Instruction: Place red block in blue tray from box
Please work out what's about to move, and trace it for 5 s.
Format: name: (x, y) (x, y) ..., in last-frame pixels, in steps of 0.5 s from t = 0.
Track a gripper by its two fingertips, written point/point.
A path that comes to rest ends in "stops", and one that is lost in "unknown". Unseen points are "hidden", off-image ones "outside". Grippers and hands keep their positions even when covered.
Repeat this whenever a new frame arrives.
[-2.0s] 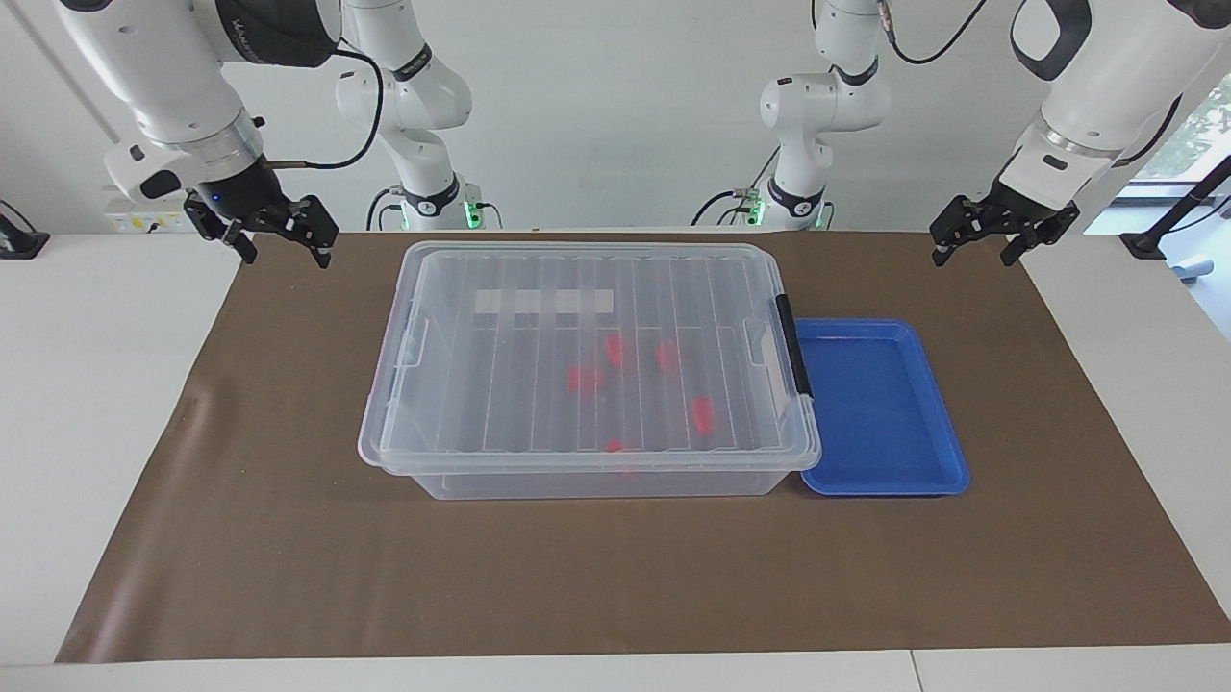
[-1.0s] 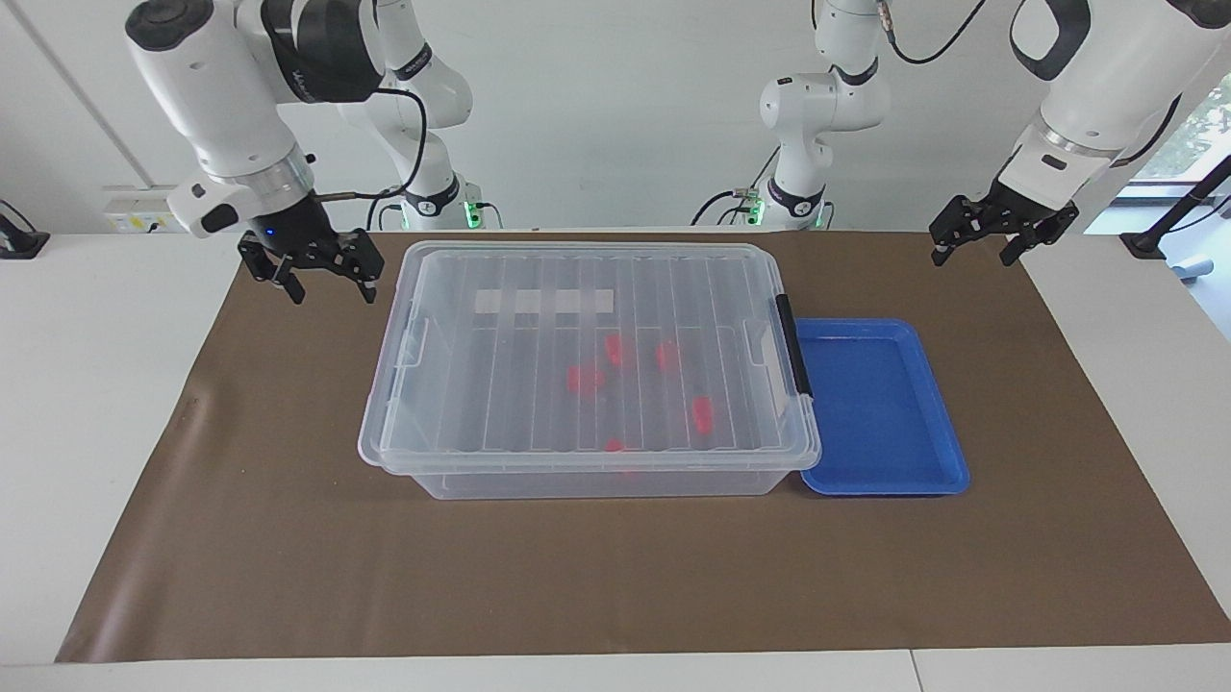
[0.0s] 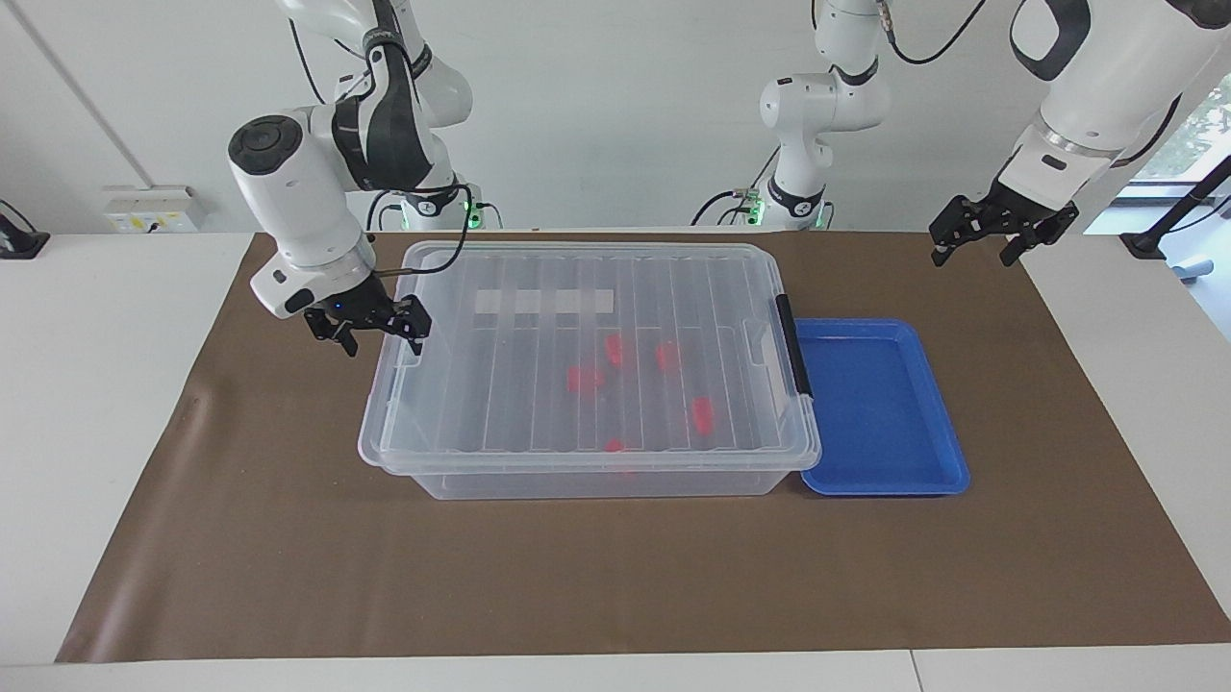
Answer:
clear plastic lid: (589, 352) (589, 352) (564, 352) (504, 350) (473, 350) (447, 350) stops
robot's left gripper: (946, 258)/(1010, 257) (946, 258)/(1010, 257) (946, 258)/(1010, 257) (946, 258)/(1010, 257) (946, 258)/(1010, 257) (946, 258)/(1010, 257) (909, 262)/(976, 265) (764, 300)/(827, 304) (706, 368)/(762, 369) (679, 394)/(732, 396) (678, 407)/(721, 407)
robot's right gripper: (355, 353)/(415, 352) (340, 354)/(400, 352) (310, 356)/(371, 352) (254, 354)/(317, 348) (209, 349)/(274, 340) (194, 346)/(259, 337) (192, 346)/(257, 337) (199, 325)/(269, 313) (197, 306)/(269, 296) (185, 282)/(259, 271) (191, 279)/(264, 269)

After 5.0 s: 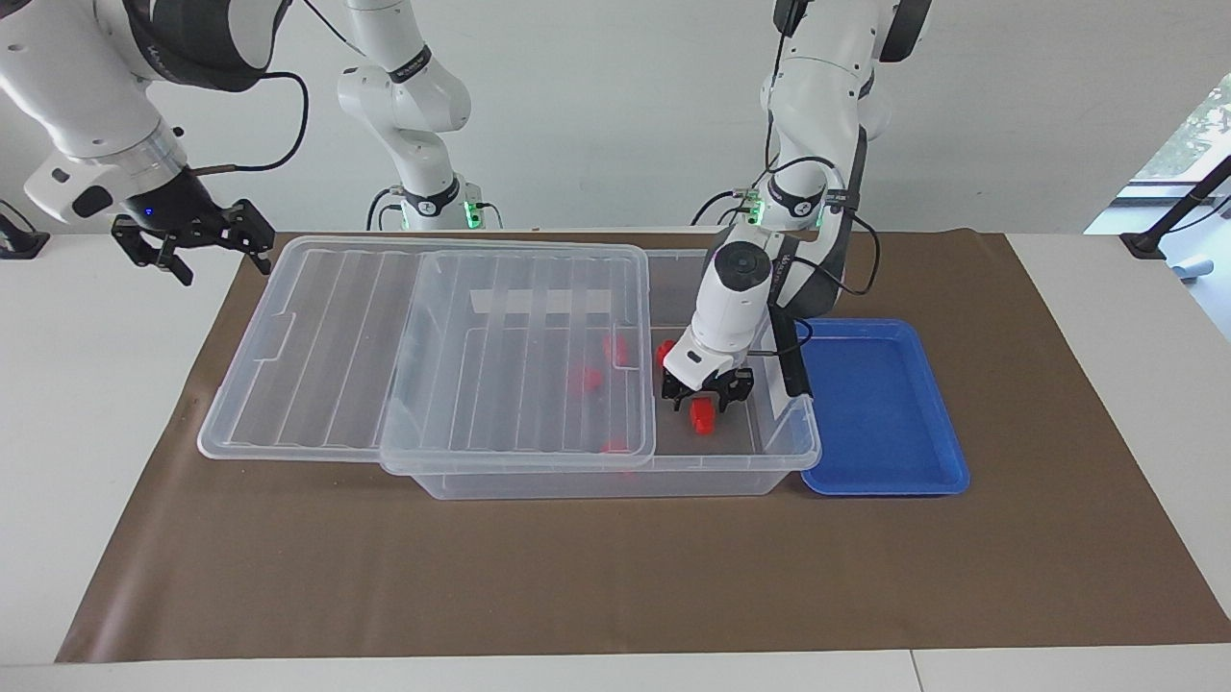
clear plastic lid: (444, 350) (444, 350) (444, 350) (444, 350) (444, 350) (444, 350) (459, 351) (501, 353) (541, 354) (582, 353) (592, 352)
red block: (702, 415) (705, 410) (716, 376) (745, 342) (843, 328) (869, 371) (872, 403) stops
robot's left gripper: (677, 406)/(722, 407) (693, 408)/(712, 407) (705, 371)/(725, 370) (737, 333)/(758, 332) (837, 316)/(859, 316) (858, 364)/(878, 364) (861, 404)/(879, 404) (853, 407)/(883, 406) (874, 378)/(931, 377) (905, 318)/(967, 317) (942, 272)/(1006, 269)
robot's right gripper: (190, 279)/(263, 269) (205, 278)/(277, 270) (205, 278)/(277, 270) (212, 284)/(264, 278) (212, 315)/(213, 314) (224, 344)/(225, 344) (252, 350)/(253, 350) (299, 355)/(299, 355) (346, 356)/(347, 356) (377, 353)/(377, 353) (384, 350)/(385, 350)

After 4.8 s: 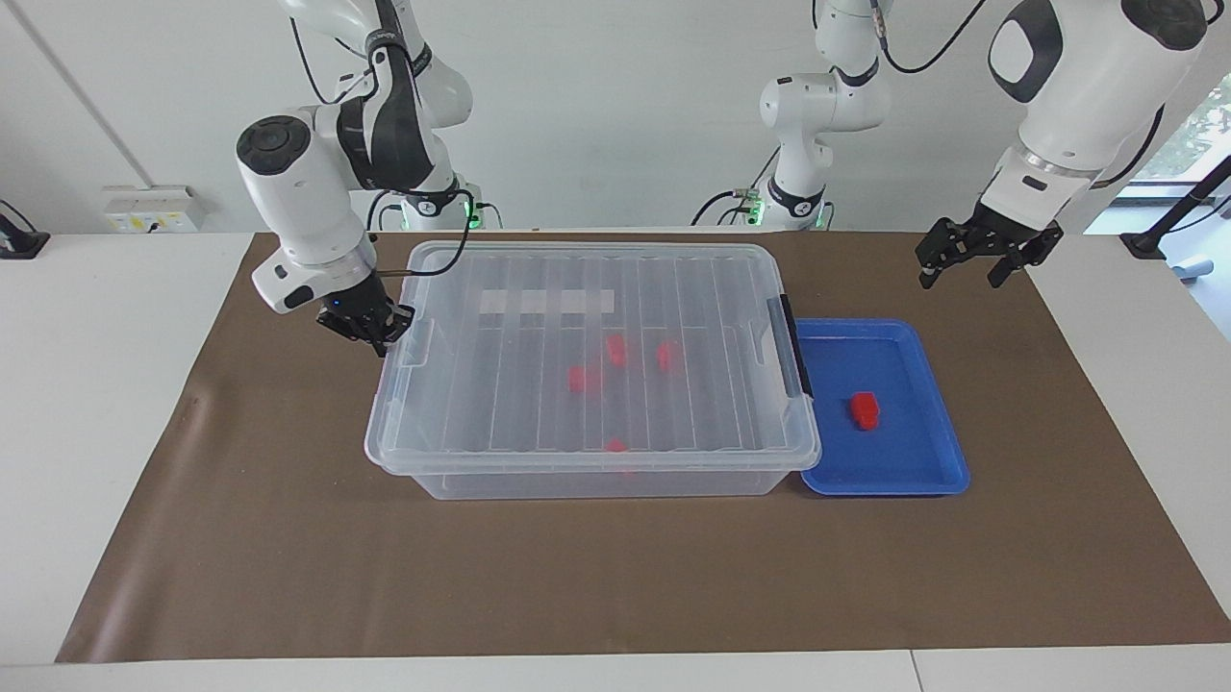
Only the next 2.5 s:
robot's left gripper: (933, 282)/(997, 280) (942, 262)/(1005, 260) stops
robot's right gripper: (385, 353)/(386, 353) (352, 318)/(352, 319) (294, 259)/(297, 260) (261, 261)/(311, 264) (253, 267)/(320, 271) (246, 257)/(314, 262)

